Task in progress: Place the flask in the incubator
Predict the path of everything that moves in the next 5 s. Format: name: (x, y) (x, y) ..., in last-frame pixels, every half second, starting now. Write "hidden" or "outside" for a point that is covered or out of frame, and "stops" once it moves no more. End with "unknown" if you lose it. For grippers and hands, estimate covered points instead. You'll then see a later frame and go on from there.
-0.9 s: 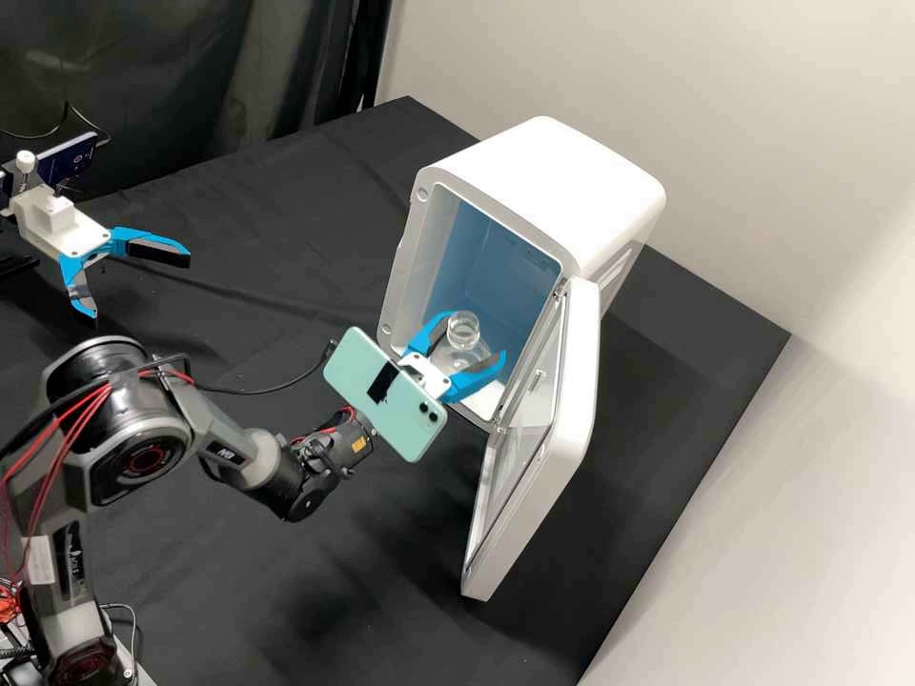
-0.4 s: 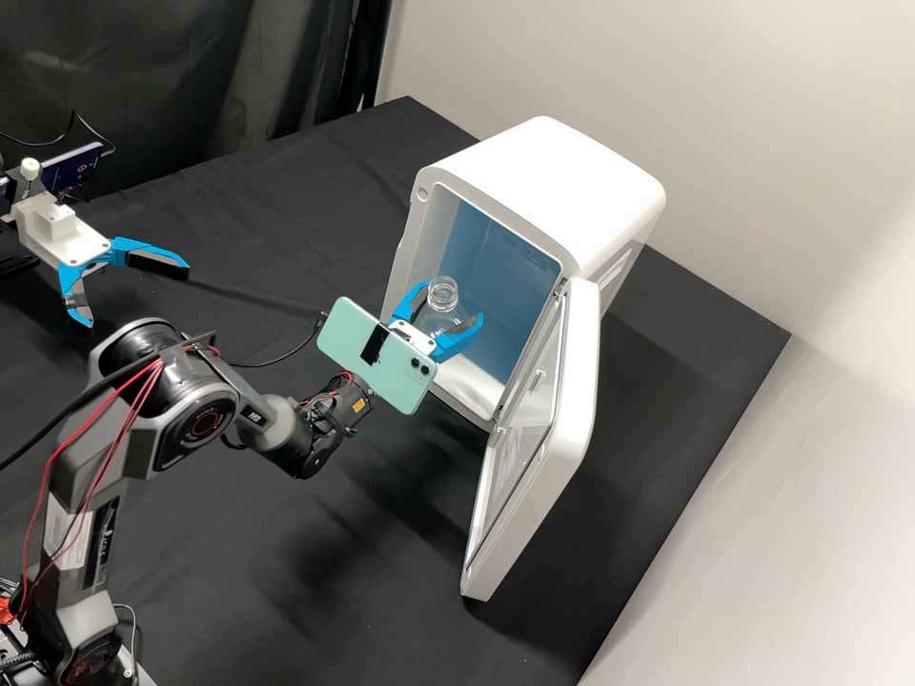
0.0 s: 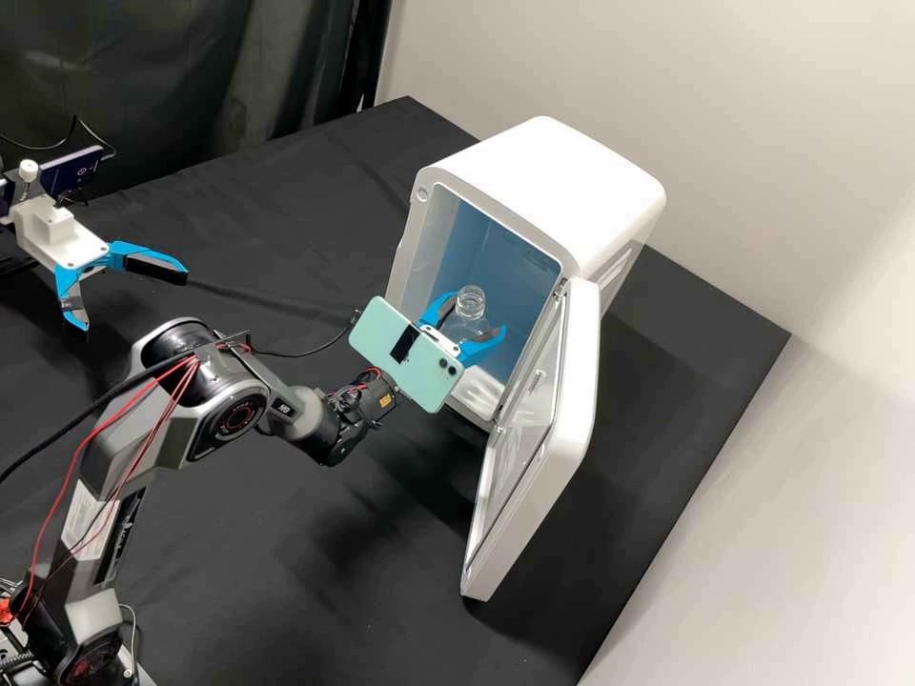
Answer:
clear flask: (463, 324) (484, 314) (502, 310) (519, 306) (518, 306) (513, 313) (502, 325) (494, 326) (495, 321) (502, 315) (501, 312)
robot's right gripper: (476, 343) (507, 332) (529, 329) (528, 332) (514, 345) (498, 351) (506, 341) stops

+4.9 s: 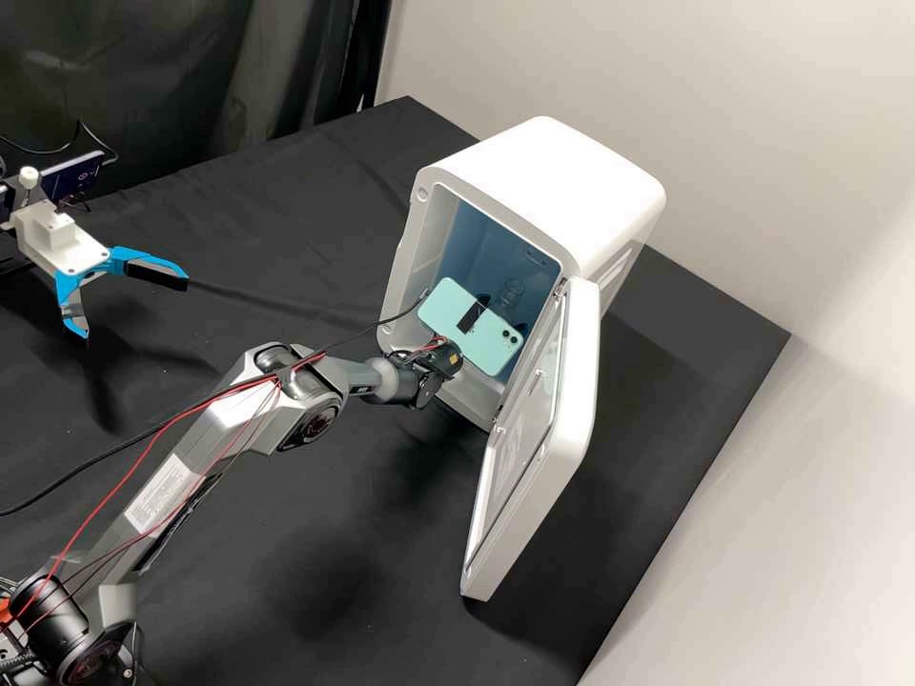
robot's right gripper: (507, 339) (498, 334) (498, 335) (501, 339) (499, 346) (500, 355) (505, 358) (513, 344) (510, 345) (477, 319) (455, 361)

